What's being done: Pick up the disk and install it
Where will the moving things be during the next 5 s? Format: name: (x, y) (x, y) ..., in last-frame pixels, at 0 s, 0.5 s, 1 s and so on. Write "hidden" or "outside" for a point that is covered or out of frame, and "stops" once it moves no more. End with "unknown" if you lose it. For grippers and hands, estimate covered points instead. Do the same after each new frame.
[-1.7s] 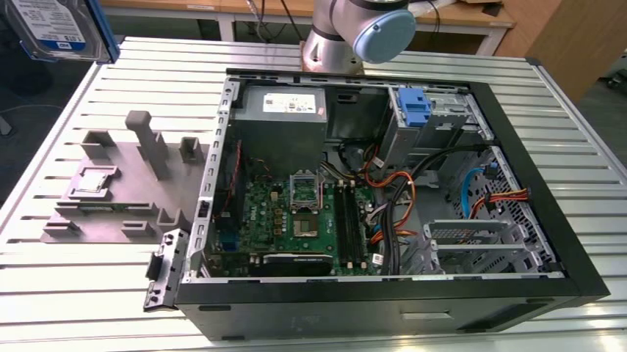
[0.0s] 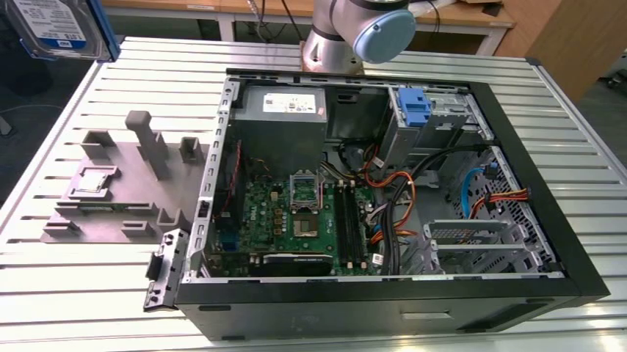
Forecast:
hard disk in blue caddy: (60, 23) (64, 23) (68, 23) (71, 23) (74, 23) (75, 23) (76, 23) (77, 23) stops

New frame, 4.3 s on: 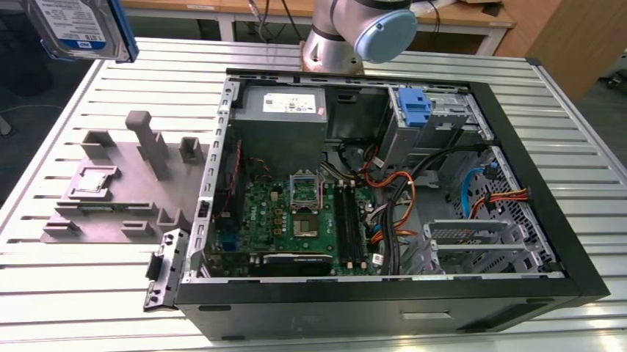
hard disk in blue caddy: (79, 24) (81, 24) (82, 24) (83, 24) (86, 24) (87, 23) (86, 21) (83, 22) (80, 24) (92, 25) (100, 26)

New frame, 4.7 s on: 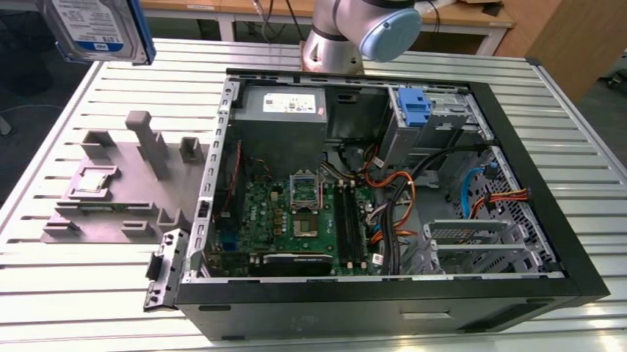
hard disk in blue caddy: (97, 25) (102, 26) (101, 28) (102, 28) (107, 28) (109, 28) (112, 28) (115, 28) (117, 28) stops

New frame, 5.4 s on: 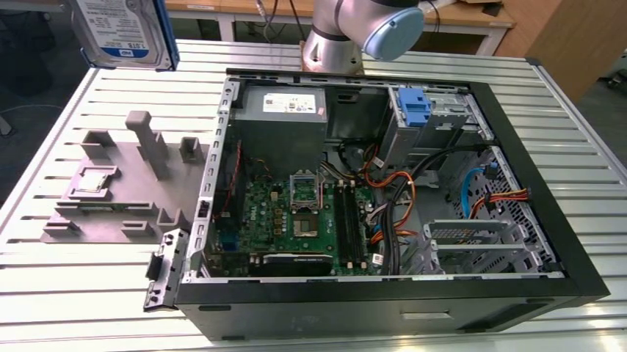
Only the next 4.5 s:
hard disk in blue caddy: (122, 28) (124, 29) (129, 29) (131, 29) (132, 29) (135, 29) (138, 29) stops

